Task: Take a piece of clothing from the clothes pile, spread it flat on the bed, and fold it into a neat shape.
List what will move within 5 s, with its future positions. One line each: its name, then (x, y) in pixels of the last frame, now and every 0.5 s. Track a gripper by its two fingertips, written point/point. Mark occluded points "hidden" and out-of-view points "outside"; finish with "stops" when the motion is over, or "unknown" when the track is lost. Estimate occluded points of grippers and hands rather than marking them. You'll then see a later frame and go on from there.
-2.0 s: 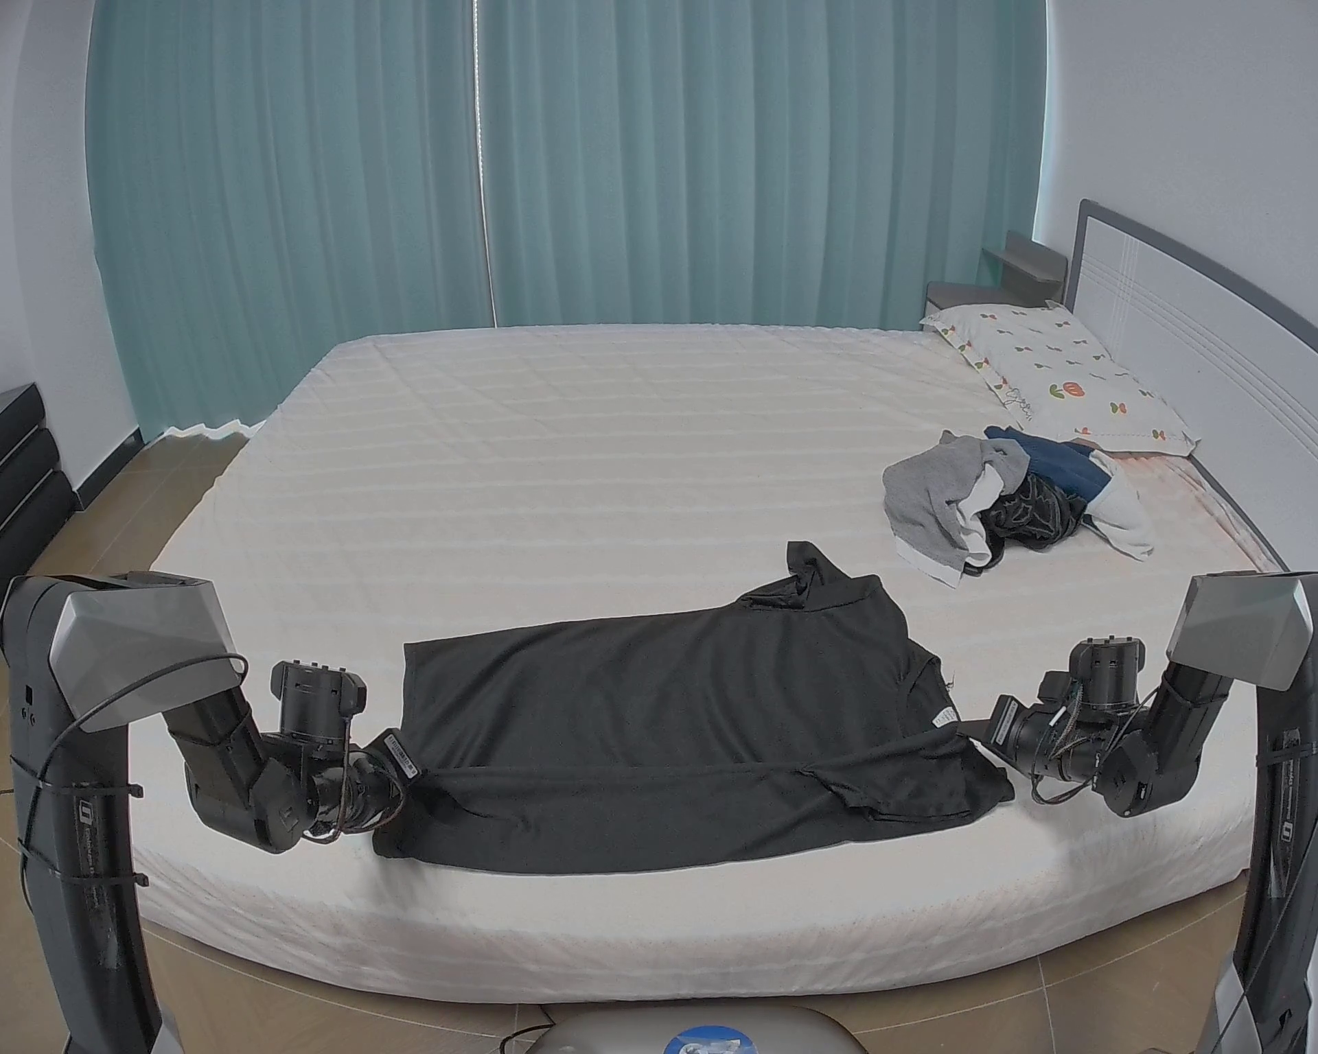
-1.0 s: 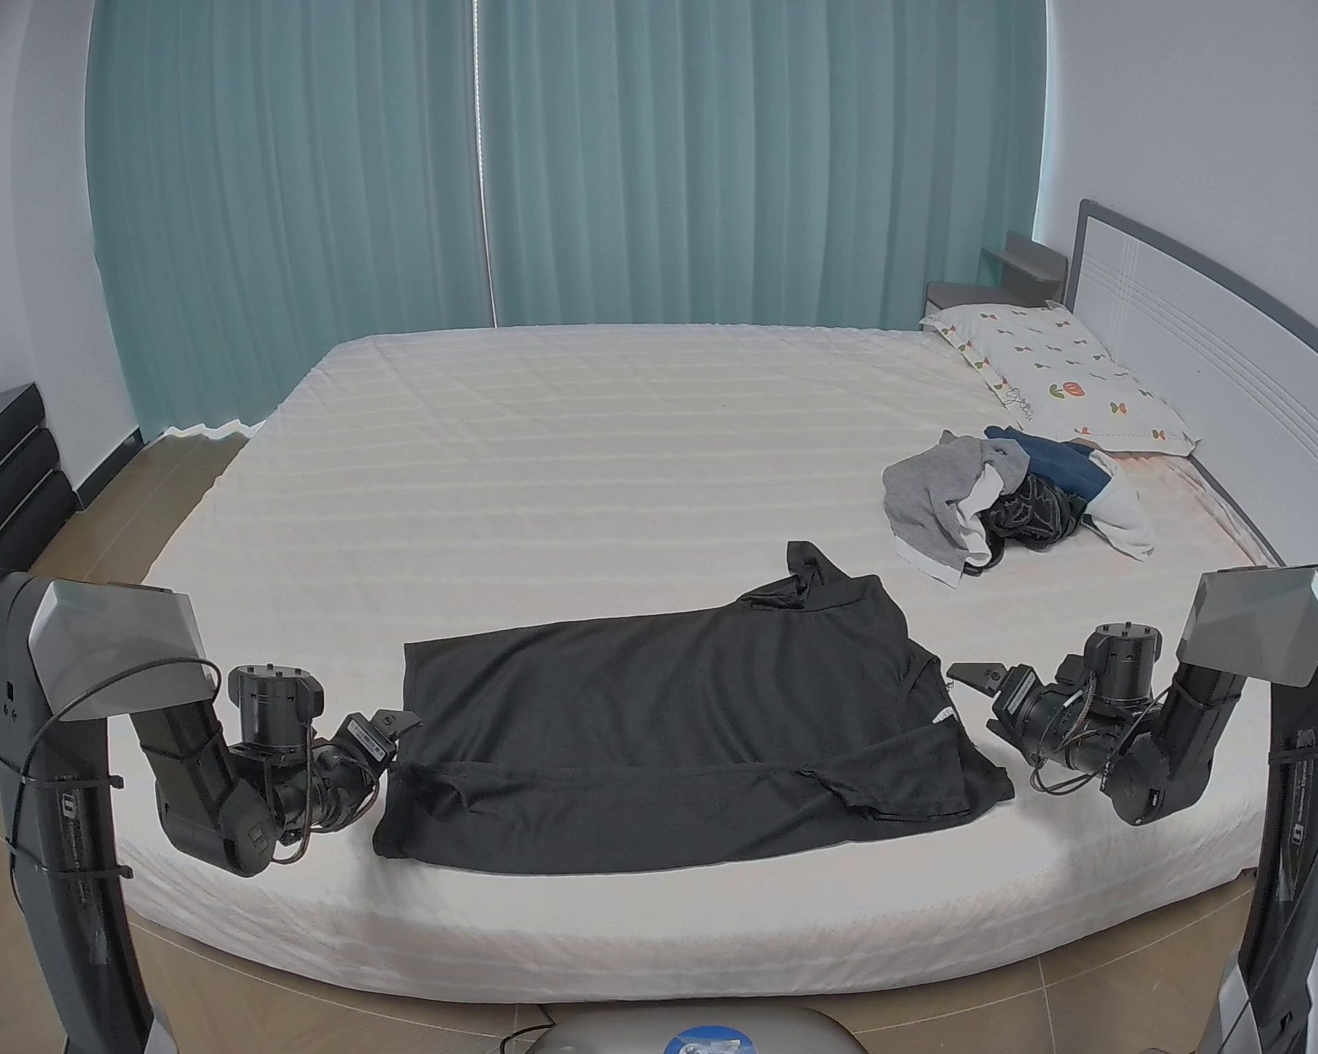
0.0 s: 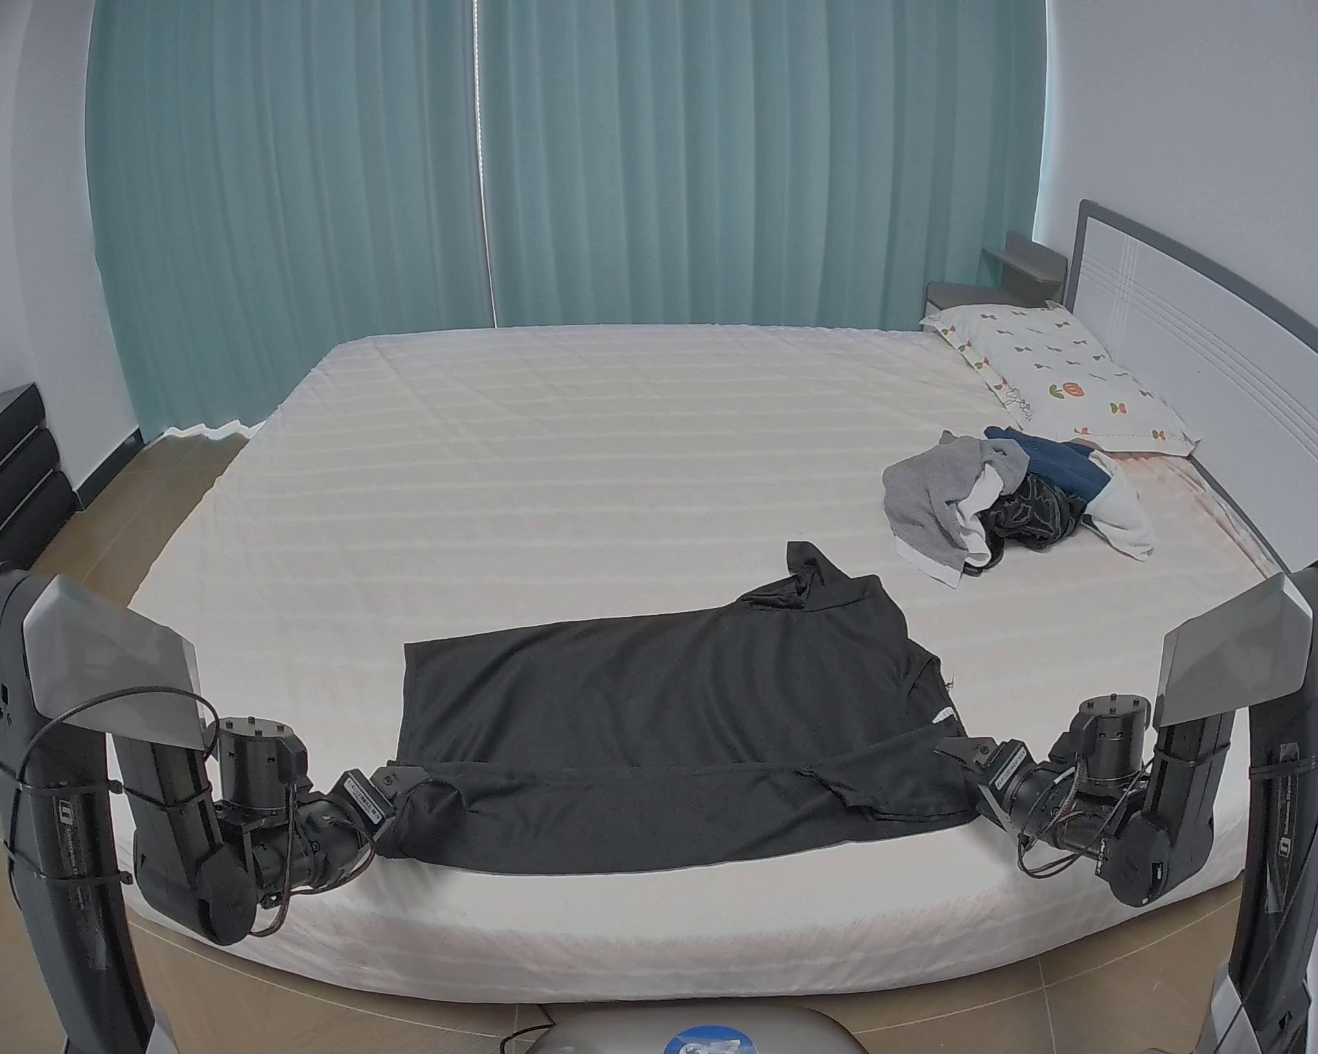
robot's left gripper: (373, 834)/(423, 774) (371, 853)/(428, 800) (380, 861)/(447, 818) (404, 837)/(409, 833) (391, 830)/(395, 827) (393, 826)/(397, 822) (386, 820)/(391, 817) (375, 809)/(379, 806) (376, 861)/(381, 859) (356, 884)/(406, 863) (316, 848)/(391, 816)
robot's right gripper: (945, 740)/(982, 798) (947, 748)/(986, 804) (944, 751)/(984, 807) (946, 761)/(990, 812) (943, 767)/(989, 818) (924, 766)/(973, 811) (955, 796)/(959, 798) (966, 814)/(970, 817) (971, 828)/(975, 830) (959, 840)/(977, 847) (977, 765)/(1038, 801)

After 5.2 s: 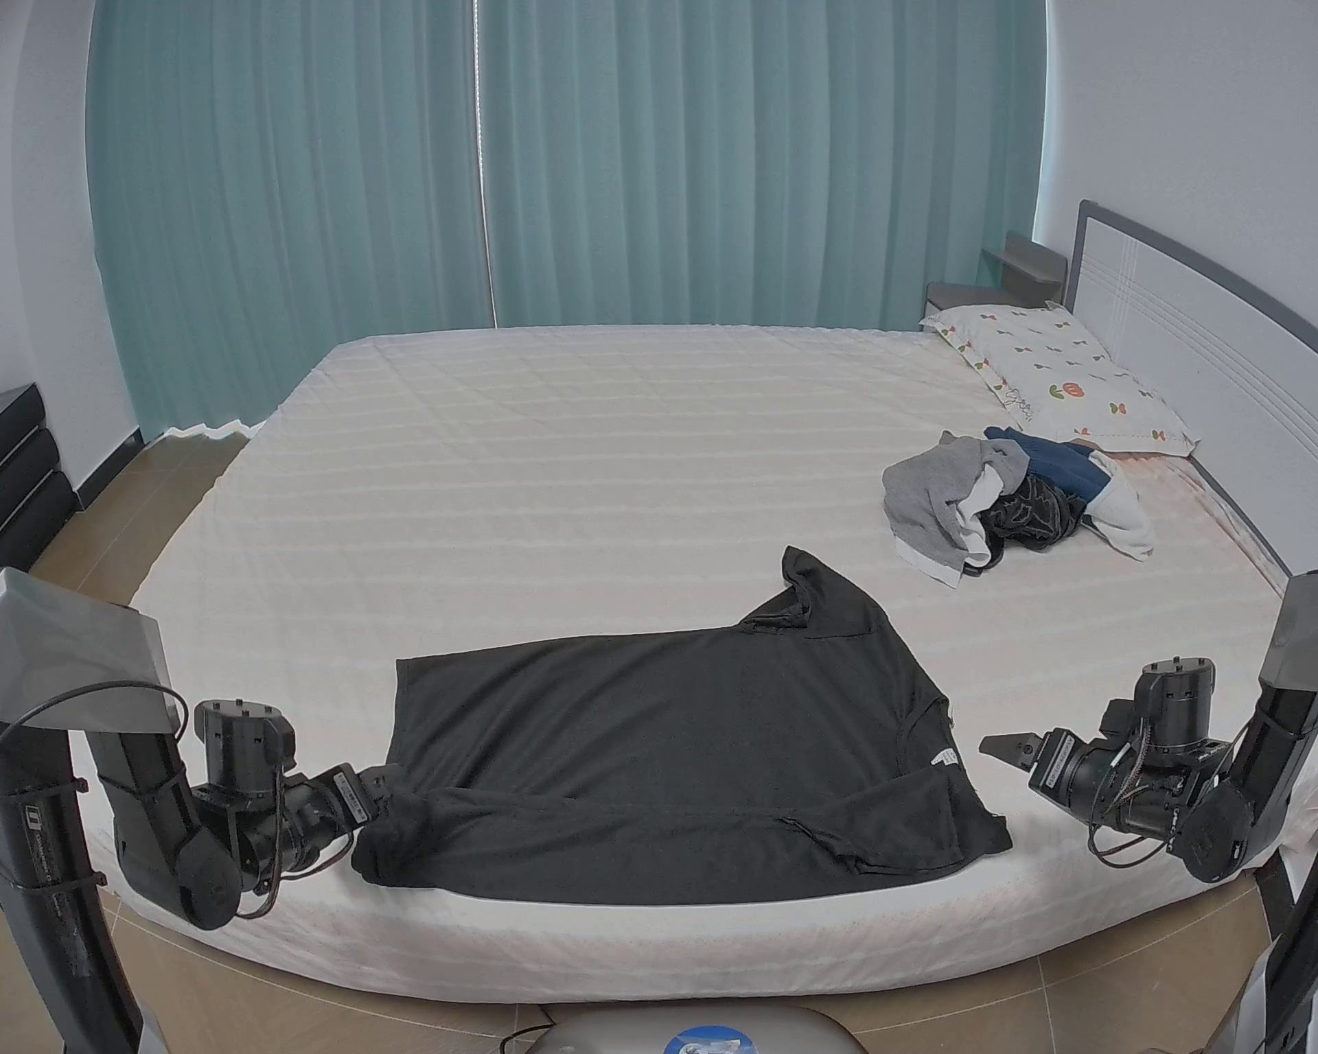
robot's left gripper: (322, 805)/(395, 770) (353, 779)/(420, 739) (363, 803)/(423, 761) (373, 776)/(376, 774) (363, 754)/(366, 750) (367, 768)/(417, 729) (387, 781)/(443, 758) (383, 785)/(441, 761) (398, 781)/(420, 771) (389, 775)/(393, 774) (370, 761)/(374, 759)
robot's right gripper: (988, 738)/(1045, 777) (977, 714)/(1021, 764) (979, 725)/(1020, 774) (971, 725)/(1014, 772) (945, 707)/(988, 752) (942, 725)/(985, 768) (938, 728)/(981, 770) (938, 729)/(980, 771) (938, 730)/(980, 772) (940, 728)/(983, 770) (944, 715)/(986, 757)

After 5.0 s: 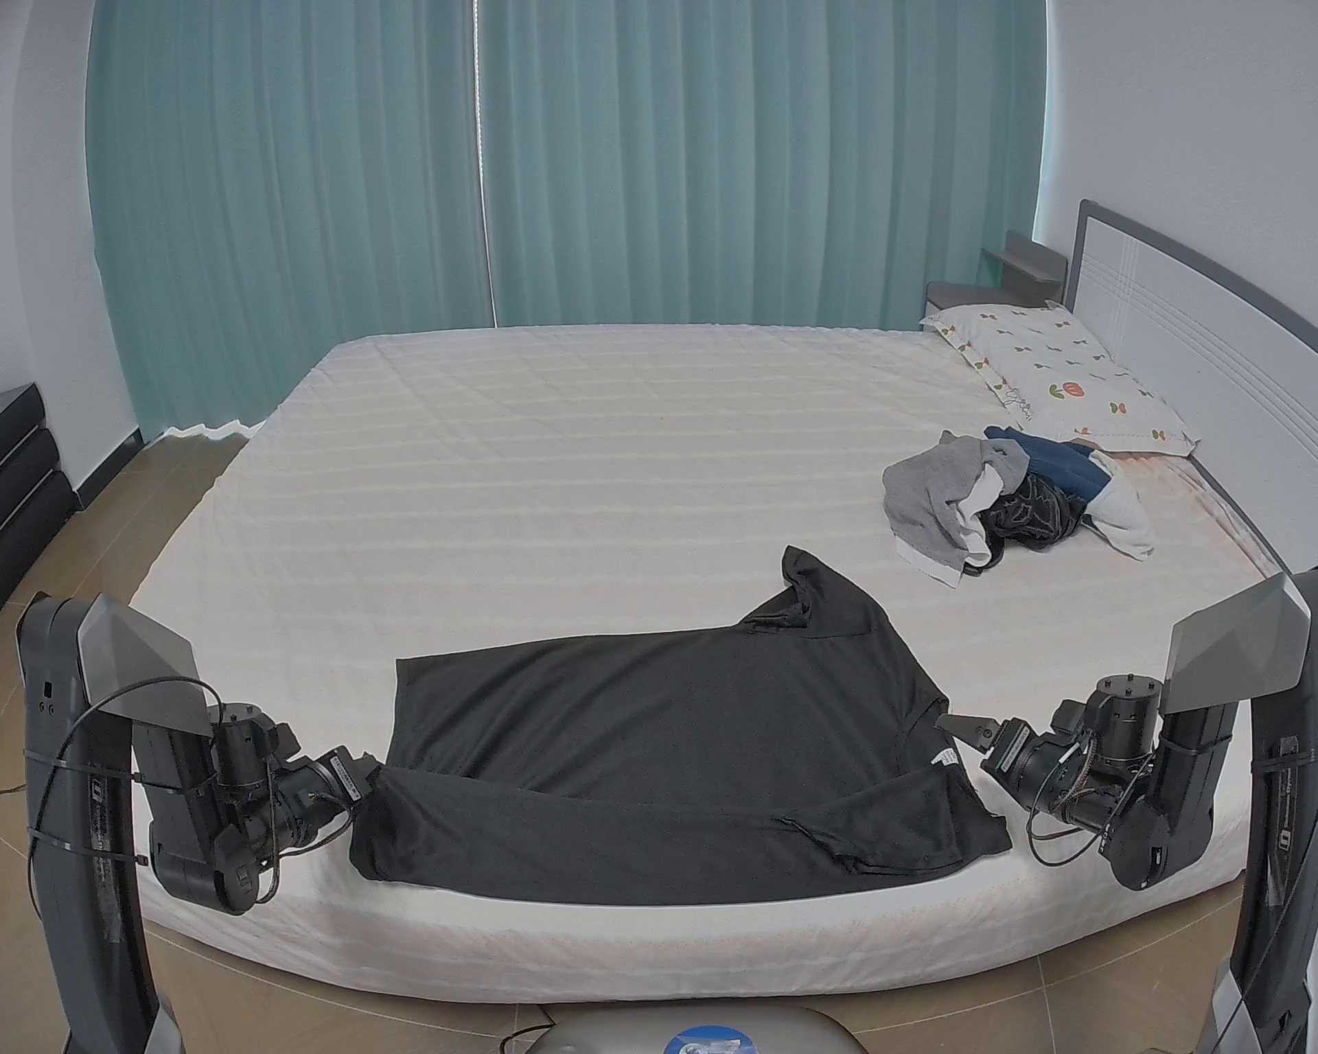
black T-shirt: (692, 753) (692, 753) (692, 753) (692, 753) (692, 753) (692, 751) (692, 751) (692, 758) (692, 776) (721, 776) (730, 779)
robot's left gripper: (370, 761)/(374, 759) (371, 762)/(375, 760) (372, 763)/(375, 761) (372, 763)/(376, 762) (373, 764)/(376, 762) (375, 768)/(378, 766) (349, 778)/(405, 746) (334, 768)/(388, 732) (336, 764)/(389, 729) (338, 758)/(391, 723) (374, 708)/(430, 668)
robot's right gripper: (944, 715)/(986, 757) (936, 712)/(982, 746) (906, 739)/(956, 758) (903, 760)/(956, 775) (945, 762)/(948, 763) (951, 751)/(953, 752) (934, 720)/(977, 753) (956, 697)/(989, 743) stops

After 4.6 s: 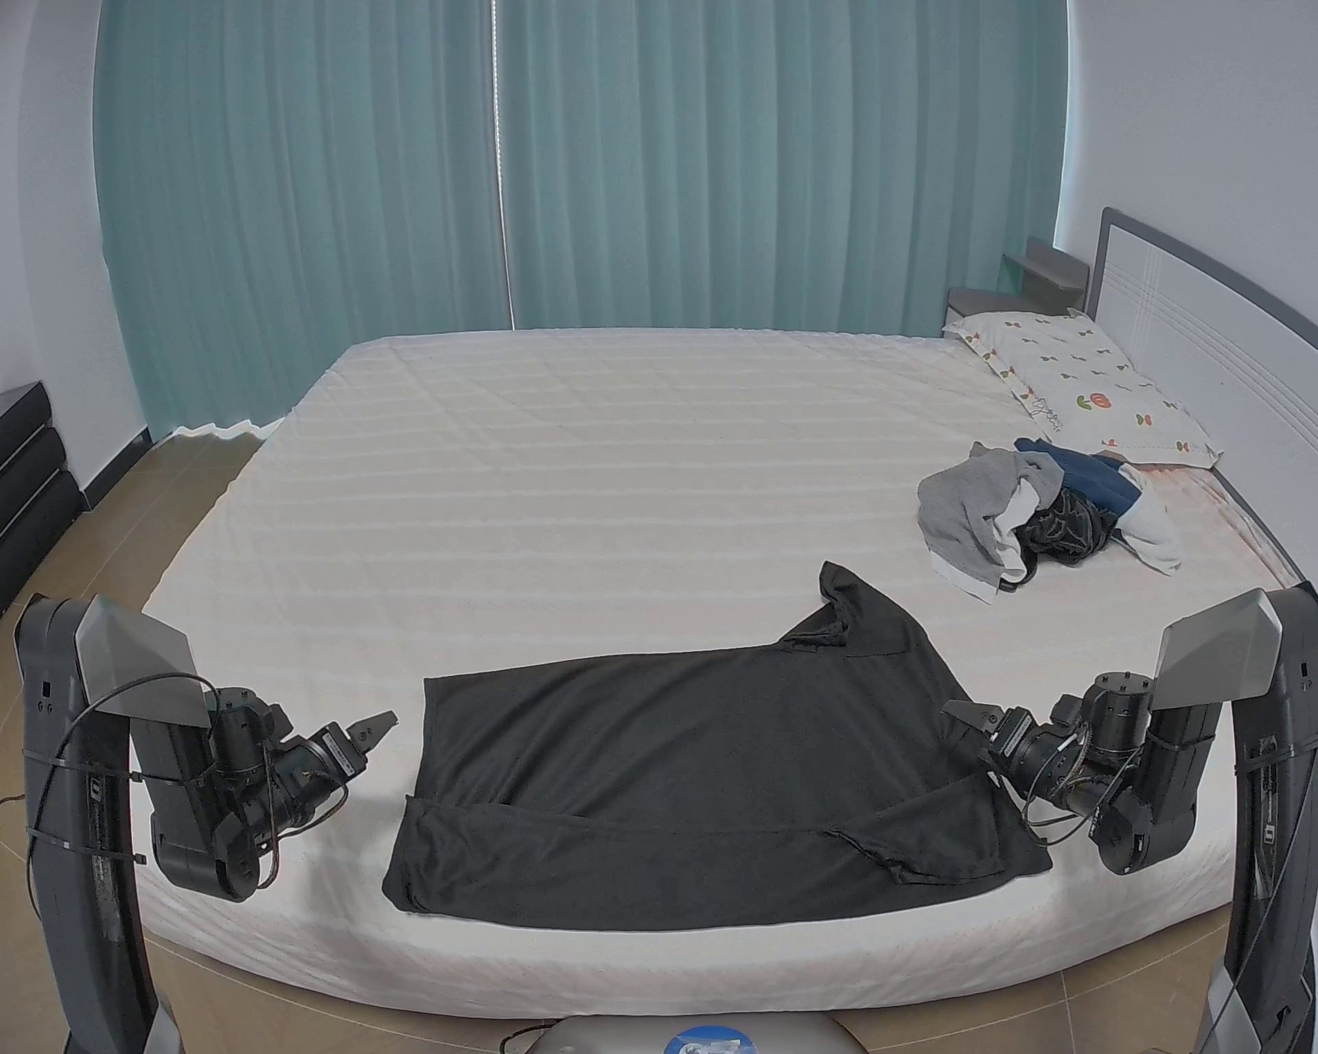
robot's left gripper: (340, 752)/(393, 715) (384, 698)/(441, 657) (414, 668)/(466, 622) (424, 684)/(477, 640) (423, 690)/(479, 650) (449, 675)/(455, 671) (448, 672)/(452, 670) (448, 675)/(451, 672) (448, 674)/(451, 672) (447, 674)/(451, 671) (442, 665)/(446, 662)
robot's right gripper: (953, 700)/(986, 746) (952, 701)/(986, 746) (950, 703)/(985, 748) (949, 705)/(984, 750) (949, 705)/(984, 750) (958, 677)/(993, 723) (945, 617)/(992, 660) (910, 606)/(968, 636) (898, 612)/(954, 644) (922, 629)/(928, 633) (940, 614)/(943, 616)

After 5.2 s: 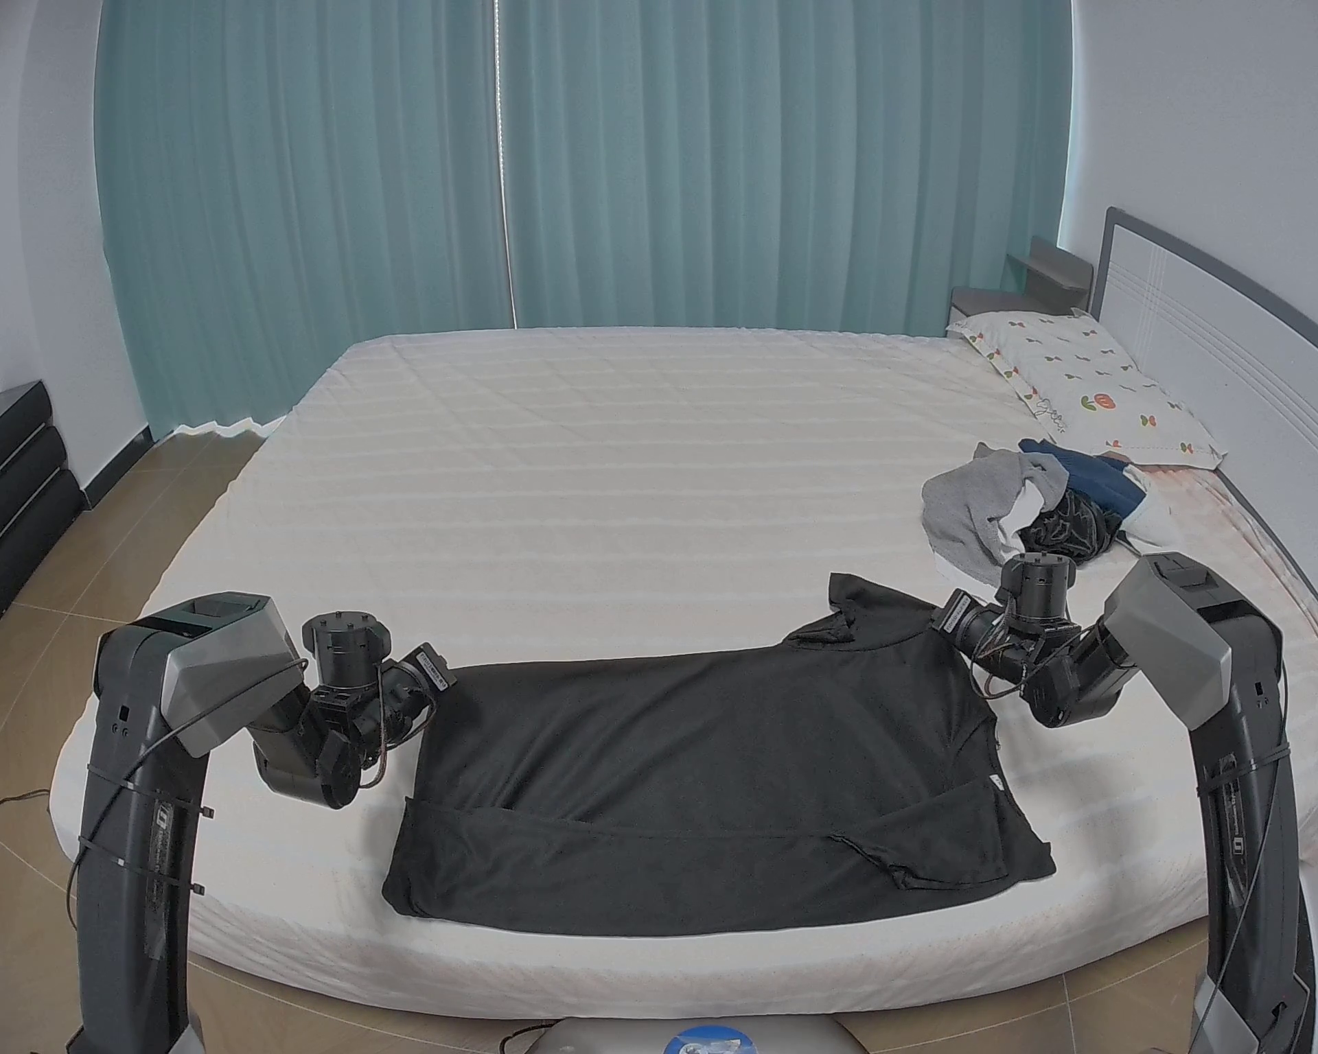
black T-shirt: (731, 776) (723, 770) (721, 766) (719, 765) (718, 771) (717, 786) (719, 800) (720, 808) (720, 815) stops
robot's left gripper: (437, 662)/(440, 659) (413, 652)/(417, 649) (411, 647)/(415, 645) (404, 637)/(407, 635) (404, 640)/(407, 637) (403, 662)/(407, 660) (406, 697)/(410, 696) (401, 751)/(405, 752) (404, 780)/(408, 781) (408, 793)/(412, 793) (409, 797)/(413, 798)
robot's right gripper: (941, 609)/(944, 611) (953, 591)/(956, 593) (961, 585)/(963, 587) (964, 583)/(967, 586) (970, 598)/(973, 600) (976, 630)/(978, 632) (985, 669)/(987, 671) (989, 717)/(992, 719) (992, 749)/(995, 751) (994, 760)/(997, 762) (1000, 751)/(1002, 753)

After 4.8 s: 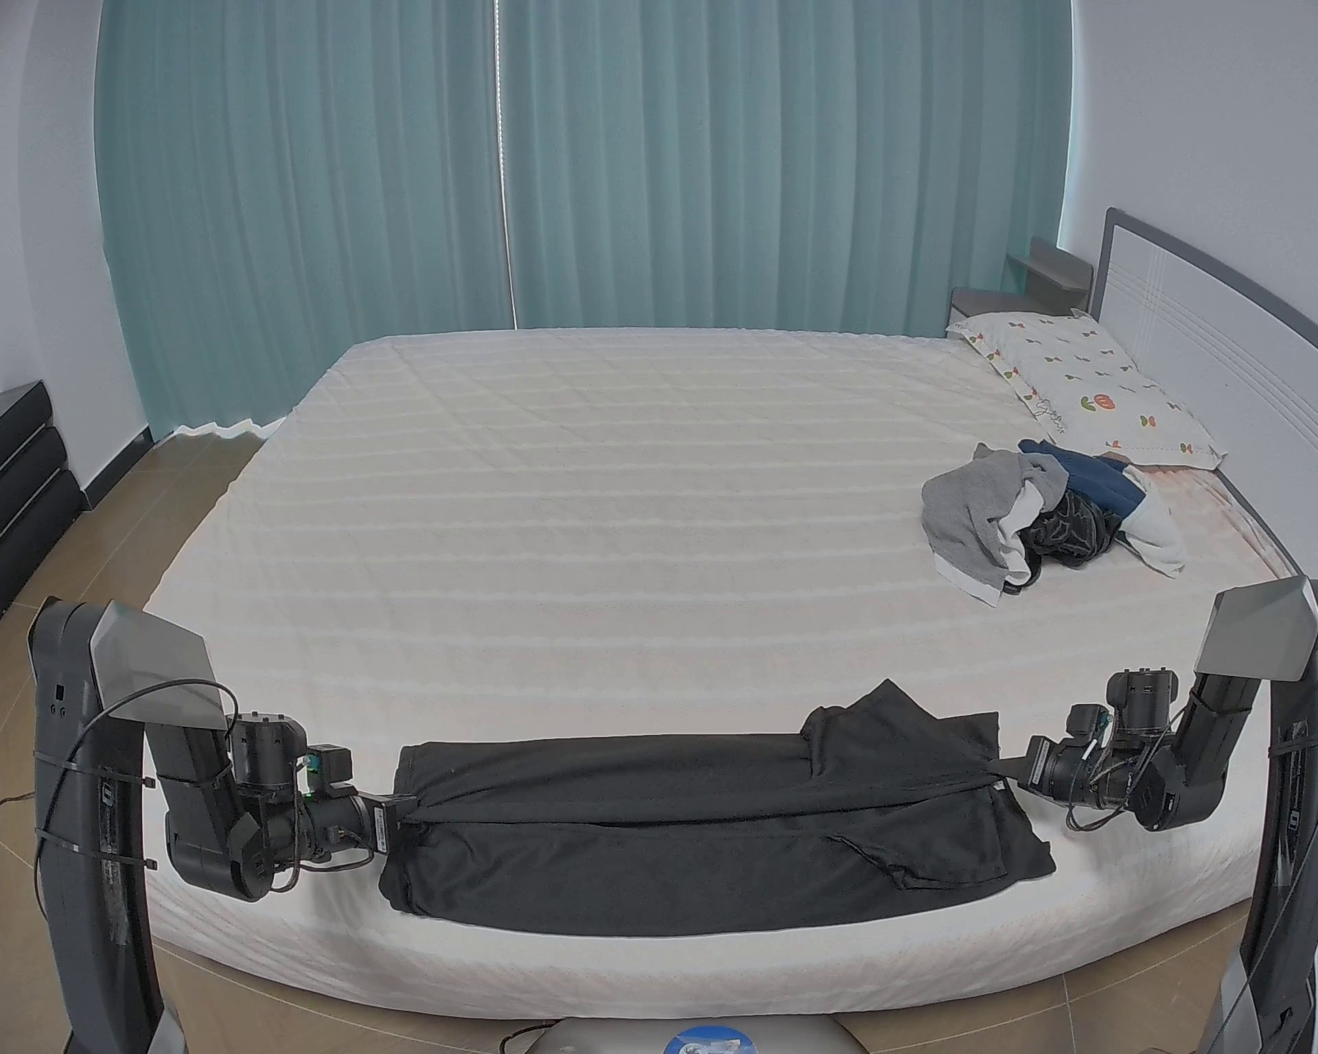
robot's left gripper: (408, 797)/(413, 798) (406, 784)/(410, 785) (412, 795)/(416, 796) (383, 789)/(451, 804) (373, 773)/(437, 784) (388, 770)/(443, 745) (402, 762)/(462, 731) (424, 747)/(432, 744) (424, 737)/(427, 735) stops
robot's right gripper: (996, 760)/(998, 761) (1005, 746)/(1008, 748) (1003, 754)/(1005, 756) (986, 750)/(1015, 764) (998, 695)/(1034, 735) (996, 688)/(1030, 731) (987, 695)/(1021, 738) (986, 689)/(1021, 732) (971, 682)/(1010, 721) (967, 692)/(1001, 720) (988, 695)/(991, 698)

